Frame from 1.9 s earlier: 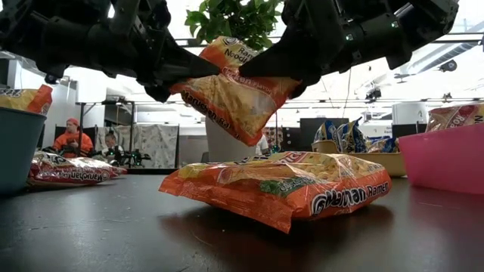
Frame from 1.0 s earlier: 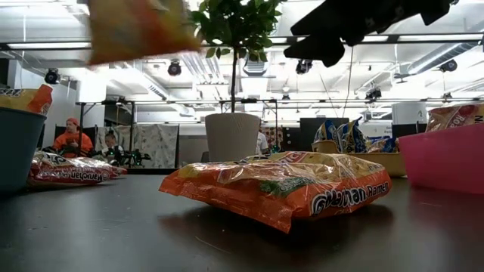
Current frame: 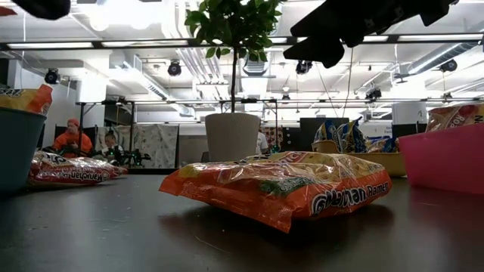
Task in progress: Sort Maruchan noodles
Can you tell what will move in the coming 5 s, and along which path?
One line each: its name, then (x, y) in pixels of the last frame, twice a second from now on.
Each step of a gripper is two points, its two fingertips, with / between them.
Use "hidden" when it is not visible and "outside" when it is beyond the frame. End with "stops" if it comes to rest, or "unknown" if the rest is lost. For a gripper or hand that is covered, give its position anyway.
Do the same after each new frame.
orange chicken ramen packet: (4, 11) (6, 47) (8, 66) (9, 74) stops
orange chicken ramen packet: (280, 187) (280, 187) (280, 187) (280, 187) (280, 187) (275, 185) (268, 180) (262, 177) (262, 177) (268, 173) (270, 169)
left gripper: outside (4, 26)/(0, 32) (31, 30)/(0, 23) outside (179, 11)/(175, 14) (182, 9)/(177, 12) (186, 7)/(181, 9) (198, 21)/(194, 23) (225, 76)/(220, 80) (225, 113)/(238, 100) (216, 136)/(244, 110)
right gripper: (284, 54)/(290, 31) (284, 55)/(290, 31) (284, 56)/(290, 30) (285, 56)/(289, 30) (278, 62)/(281, 43) (272, 89)/(275, 79) (269, 128)/(273, 124) (271, 149)/(276, 150) (277, 151)/(282, 153) (289, 162)/(294, 164) (297, 163)/(301, 166)

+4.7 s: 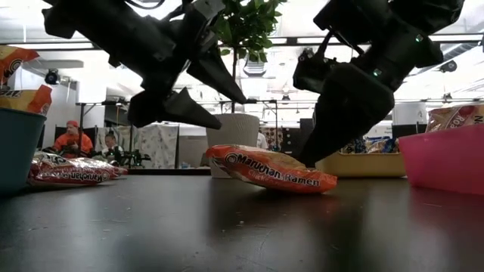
orange chicken ramen packet: (271, 170) (270, 169) (272, 168) (273, 164) (273, 146) (255, 119) (200, 184) (200, 184) (200, 184) (200, 170) (202, 162)
left gripper: (222, 126)/(246, 102) (208, 146)/(238, 121) (213, 161)/(244, 136) (231, 165)/(258, 142) (244, 133)/(255, 125) (241, 72)/(251, 66) (211, 42)/(227, 38) (187, 88)/(195, 81) (168, 79)/(177, 74) (164, 76)/(196, 78) (165, 93)/(208, 91)
right gripper: (296, 163)/(301, 166) (297, 163)/(301, 166) (299, 163)/(304, 167) (300, 154)/(306, 159) (300, 101)/(304, 104) (303, 28)/(306, 33) (300, 35)/(303, 41) (296, 70)/(300, 73) (266, 135)/(269, 139) (257, 157)/(262, 161) (253, 157)/(258, 161)

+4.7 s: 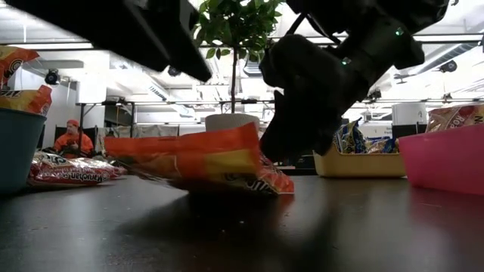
orange chicken ramen packet: (200, 162) (203, 162) (206, 166) (209, 169) (211, 167) (200, 122) (114, 50) (9, 11) hidden hidden hidden
left gripper: (163, 71)/(209, 79) (167, 107)/(207, 99) (177, 133)/(207, 119) (187, 160)/(208, 139) (196, 172)/(205, 149) (188, 97)/(185, 84) (172, 26)/(168, 15) outside outside outside outside
right gripper: (257, 157)/(262, 161) (250, 157)/(255, 162) (249, 157)/(255, 162) (249, 157)/(254, 162) (251, 150)/(256, 155) (262, 102)/(266, 107) (269, 67)/(272, 73) (272, 75)/(276, 82) stops

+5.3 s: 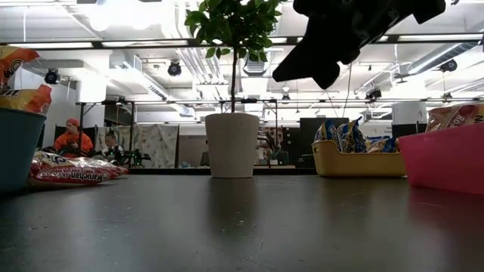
right gripper: (271, 74)/(275, 81) (269, 70)/(273, 76) (269, 70)/(273, 76) (269, 70)/(273, 76) (269, 70)/(273, 76) (271, 72)/(275, 79) (274, 70)/(277, 76) (273, 70)/(277, 77) (274, 71)/(278, 78) (280, 76)/(285, 83) (291, 80)/(295, 86)

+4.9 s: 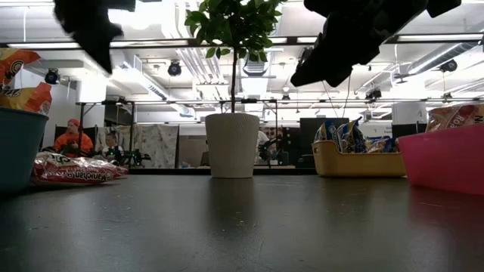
red roast beef ramen packet: (92, 168) (105, 167) (117, 166) (128, 166) (135, 166) (139, 167) (139, 167) (139, 167) (139, 167) (143, 166) (150, 164)
left gripper: (109, 74)/(112, 72) (118, 102)/(122, 101) (127, 130)/(131, 130) (139, 141)/(143, 140) (159, 82)/(164, 79) (160, 36)/(165, 32) (140, 21)/(145, 17) (136, 20)/(141, 16) stops
right gripper: (290, 80)/(295, 86) (291, 81)/(295, 87) (291, 83)/(296, 89) (284, 82)/(288, 88) (244, 74)/(248, 80) (204, 77)/(208, 82) (171, 107)/(175, 110) (151, 138)/(161, 141) (136, 152)/(159, 154) (140, 158)/(163, 160) (158, 158)/(171, 161)

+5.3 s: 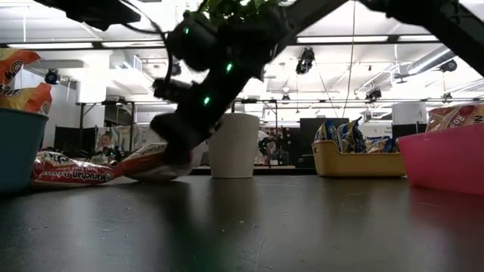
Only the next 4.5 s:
red roast beef ramen packet: (154, 163) (229, 148) (250, 170) (251, 170) (251, 170) (251, 170) (253, 172) (251, 171) (245, 166) (239, 160)
left gripper: (136, 23)/(141, 19) (137, 23)/(141, 20) (141, 25)/(146, 21) (165, 74)/(170, 70) (189, 124)/(194, 119) (213, 173)/(218, 168) (213, 186)/(219, 181) (214, 194)/(221, 188) stops
right gripper: (168, 159)/(175, 162) (236, 134)/(242, 135) (293, 89)/(302, 91) (297, 105)/(307, 111) (300, 121)/(312, 131) (304, 138)/(317, 150) (297, 146)/(310, 161) (280, 147)/(298, 163) (254, 138)/(277, 154) (251, 140)/(263, 147)

